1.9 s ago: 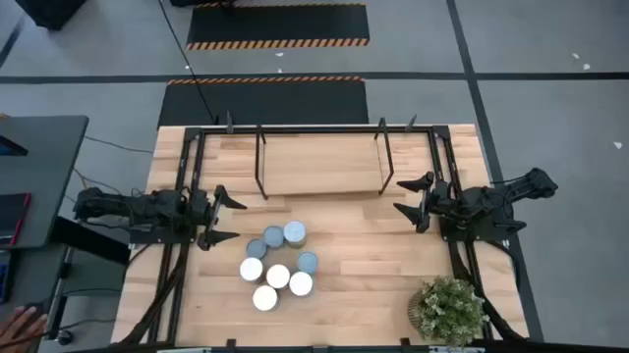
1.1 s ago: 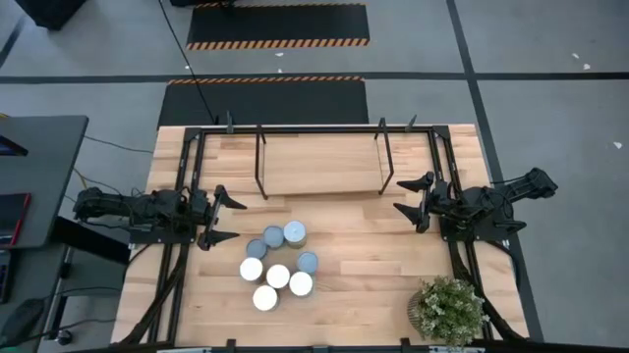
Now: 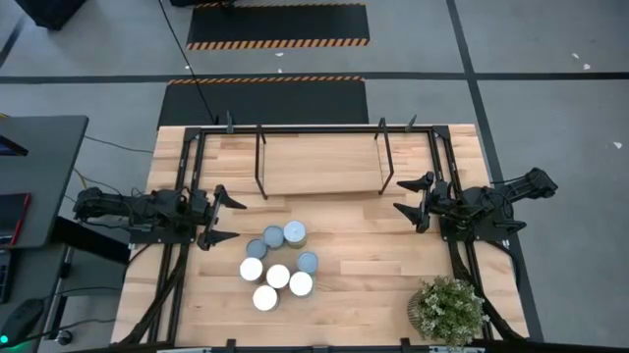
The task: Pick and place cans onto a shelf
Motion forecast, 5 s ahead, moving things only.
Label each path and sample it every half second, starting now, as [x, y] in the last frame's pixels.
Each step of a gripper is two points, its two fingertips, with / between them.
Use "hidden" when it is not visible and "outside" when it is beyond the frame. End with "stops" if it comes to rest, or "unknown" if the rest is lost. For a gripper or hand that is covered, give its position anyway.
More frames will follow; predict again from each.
robot's left gripper: [247, 209]/[240, 235] [247, 214]/[236, 235] [246, 194]/[245, 214] [251, 199]/[251, 219] [265, 212]/[265, 236] [283, 212]/[286, 237] [284, 216]/[289, 240] [286, 221]/[289, 246] [289, 219]/[294, 243] [289, 218]/[301, 239] [290, 216]/[304, 235]
robot's right gripper: [393, 203]/[397, 183] [393, 203]/[397, 183] [393, 202]/[397, 182] [403, 191]/[404, 172] [399, 204]/[399, 181] [390, 211]/[392, 187] [386, 214]/[388, 189] stops

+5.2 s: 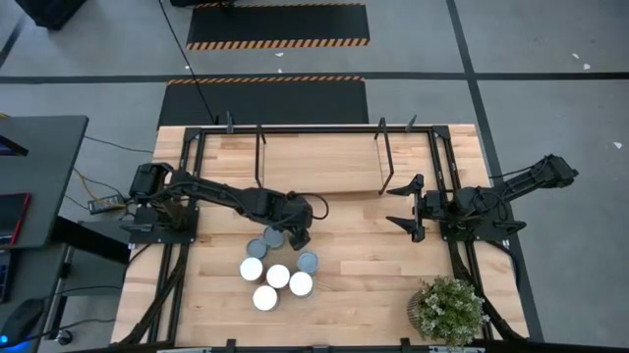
can with yellow-green label: hidden hidden hidden [294, 177] [291, 175] [293, 173] [290, 168] [286, 163] hidden hidden hidden
robot's left gripper: [291, 216]/[303, 233] [296, 210]/[306, 227] [299, 173]/[305, 191] [294, 164]/[295, 182] [294, 163]/[292, 182] [292, 160]/[293, 182] [289, 152]/[288, 175] [280, 139]/[279, 163] [298, 144]/[292, 168] [309, 143]/[305, 166] [296, 136]/[293, 158]

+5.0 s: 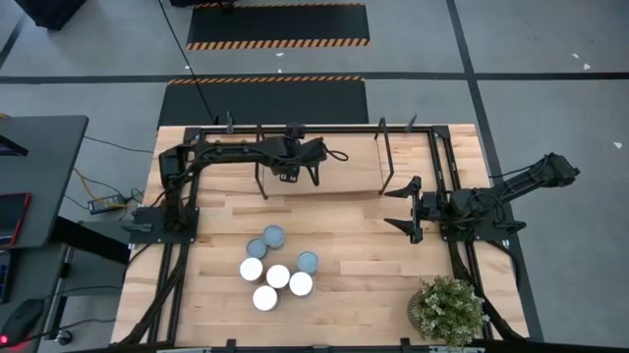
robot's left gripper: [296, 136]/[293, 158] [303, 142]/[301, 164] [303, 193]/[306, 217] [286, 231]/[293, 256] [262, 259]/[274, 284] [237, 303]/[257, 325] [245, 306]/[261, 330] [254, 297]/[268, 321] [262, 288]/[275, 313] [267, 288]/[278, 311] [267, 302]/[278, 323]

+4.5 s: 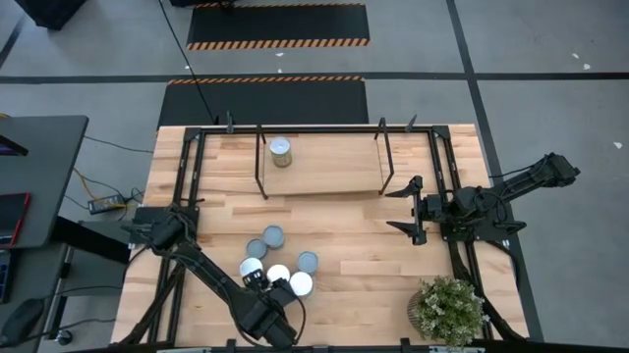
robot's left gripper: [267, 288]/[278, 311] [267, 302]/[278, 323] [294, 242]/[304, 263] [302, 175]/[311, 193] [298, 157]/[307, 174] [298, 163]/[305, 181] [293, 167]/[299, 187] [291, 168]/[297, 188] [284, 171]/[293, 187] [282, 168]/[292, 184] [280, 164]/[291, 184]

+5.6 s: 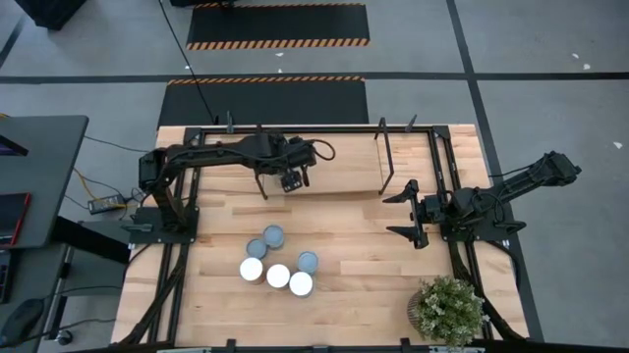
robot's left gripper: [283, 147]/[293, 170] [287, 150]/[292, 174] [308, 171]/[313, 196] [274, 227]/[283, 252] [223, 253]/[234, 278] [224, 259]/[234, 283] [247, 258]/[255, 282] [253, 258]/[262, 281] [248, 252]/[255, 272] [275, 210]/[282, 229] [309, 180]/[314, 197]

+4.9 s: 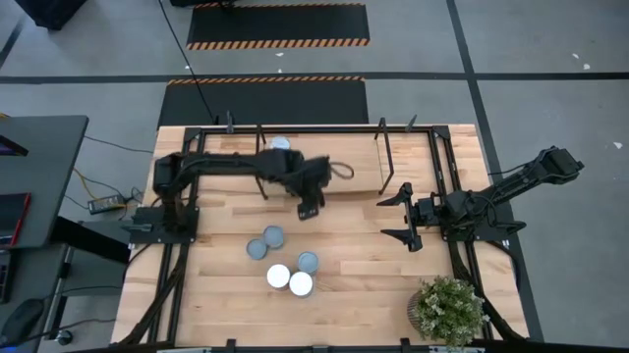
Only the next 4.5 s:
robot's left gripper: [309, 187]/[313, 205] [317, 148]/[323, 165] [305, 148]/[310, 164] [303, 148]/[309, 164] [304, 148]/[309, 165] [304, 148]/[309, 165] [304, 147]/[310, 168] [307, 134]/[314, 156] [324, 129]/[331, 152] [310, 121]/[321, 142]

